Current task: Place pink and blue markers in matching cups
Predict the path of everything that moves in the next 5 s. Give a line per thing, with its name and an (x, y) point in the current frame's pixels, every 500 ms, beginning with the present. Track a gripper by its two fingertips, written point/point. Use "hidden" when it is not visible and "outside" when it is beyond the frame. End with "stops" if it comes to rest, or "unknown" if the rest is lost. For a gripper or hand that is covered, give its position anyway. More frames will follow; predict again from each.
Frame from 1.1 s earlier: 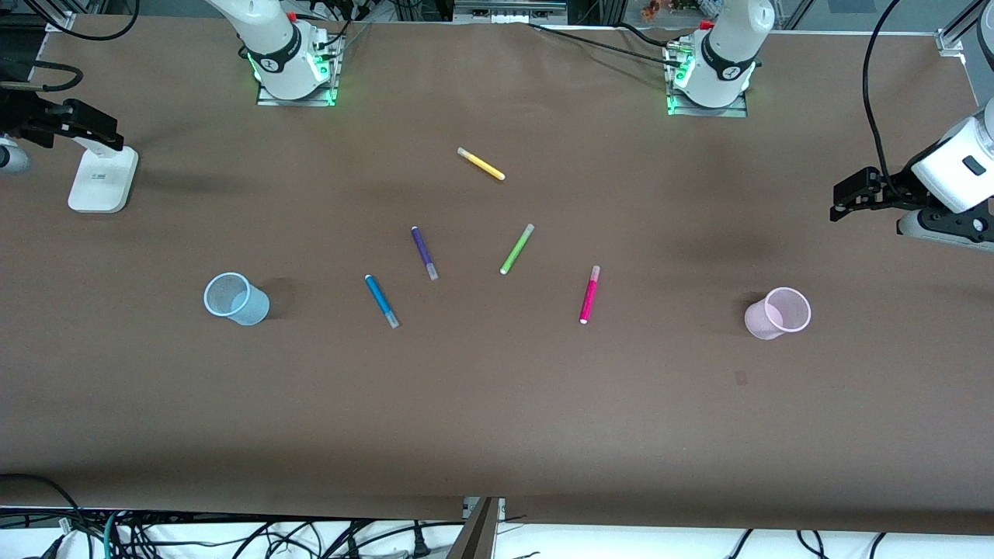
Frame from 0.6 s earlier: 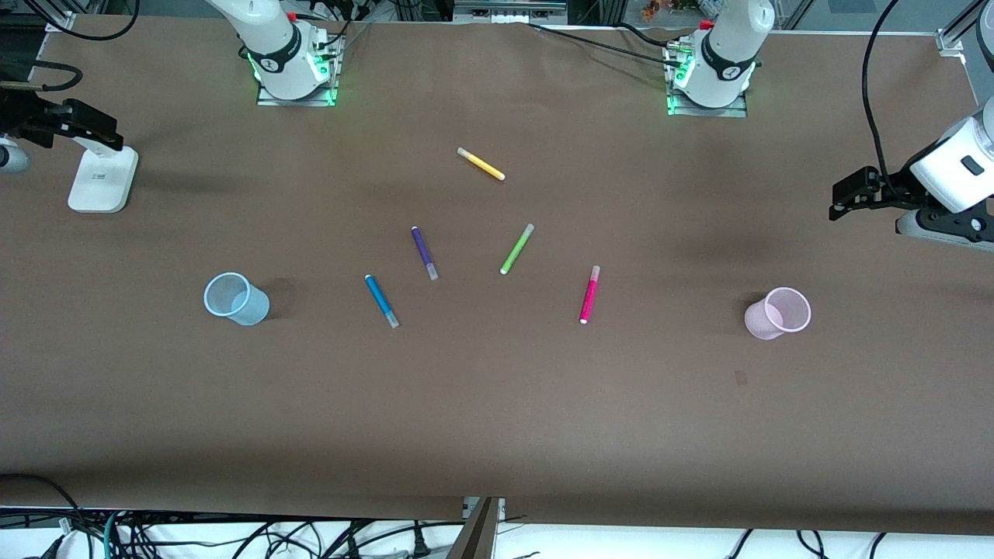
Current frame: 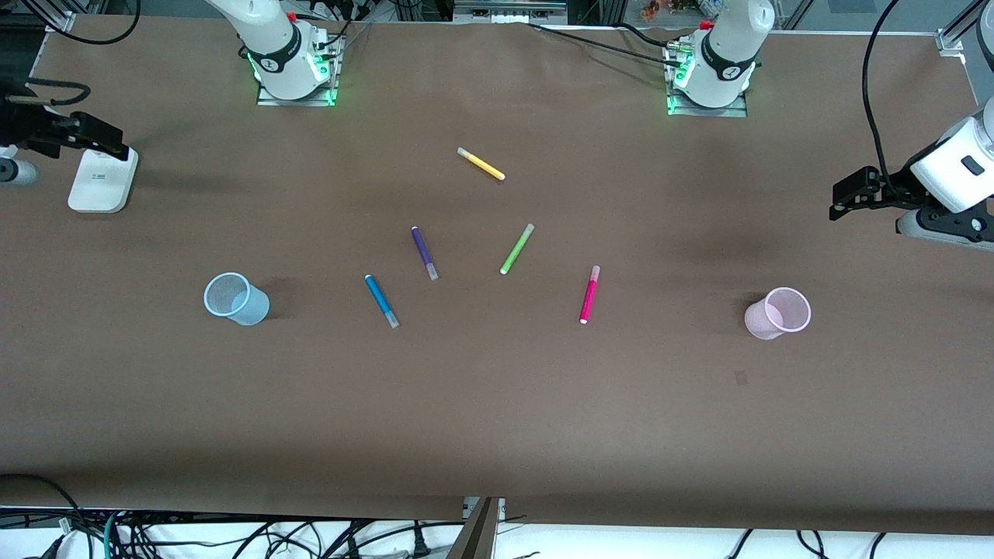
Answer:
blue marker: (381, 301) (381, 301) (381, 301) (381, 301) (381, 301) (381, 301) hidden hidden hidden hidden (240, 298)
robot's left gripper: (833, 215)/(894, 226) (833, 214)/(894, 226) (776, 242)/(831, 257) (661, 282)/(707, 296) (603, 275)/(645, 287) (575, 274)/(613, 285) (578, 277)/(608, 285) (591, 280)/(598, 282) (654, 250)/(663, 253) (798, 235)/(807, 240) (833, 253)/(840, 259)
robot's right gripper: (61, 153)/(124, 156) (117, 188)/(173, 187) (192, 234)/(245, 226) (277, 277)/(324, 265) (328, 304)/(371, 289) (356, 322)/(396, 307) (368, 325)/(405, 309) (385, 321)/(393, 318) (356, 324)/(363, 319) (276, 311)/(282, 304) (242, 304)/(244, 295)

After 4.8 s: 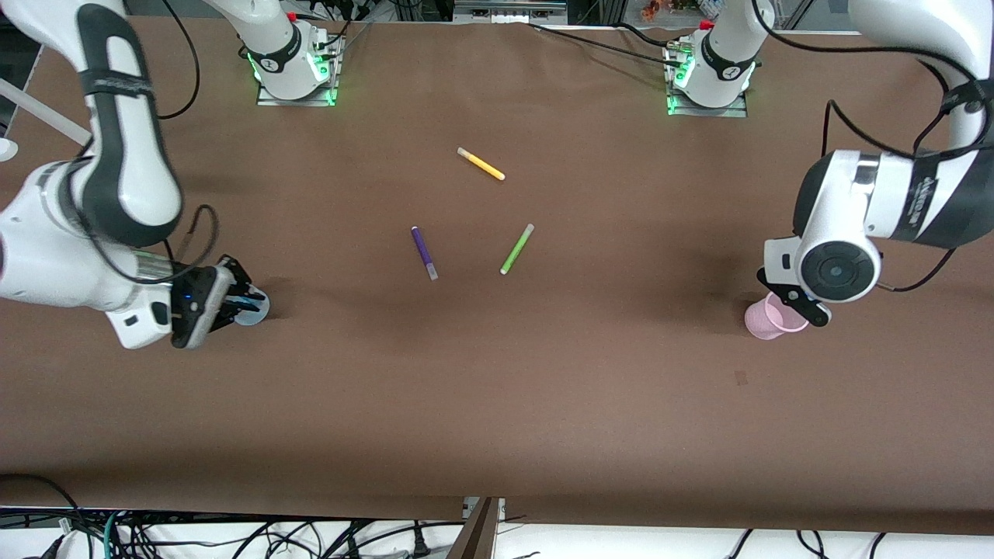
robot's left gripper: (829, 245)/(837, 251) (833, 266)/(841, 272) (816, 276)/(824, 283) (797, 279)/(834, 309) (762, 271)/(816, 291) (775, 254)/(832, 267) (796, 202)/(857, 214) stops
robot's right gripper: (255, 307)/(259, 299) (240, 298)/(241, 290) (247, 292)/(248, 283) (244, 294)/(244, 276) (219, 311)/(222, 263) (179, 298)/(190, 256) (137, 270)/(170, 241) (118, 204)/(175, 195) (103, 150)/(164, 145) (70, 131)/(132, 132) (97, 134)/(159, 133)

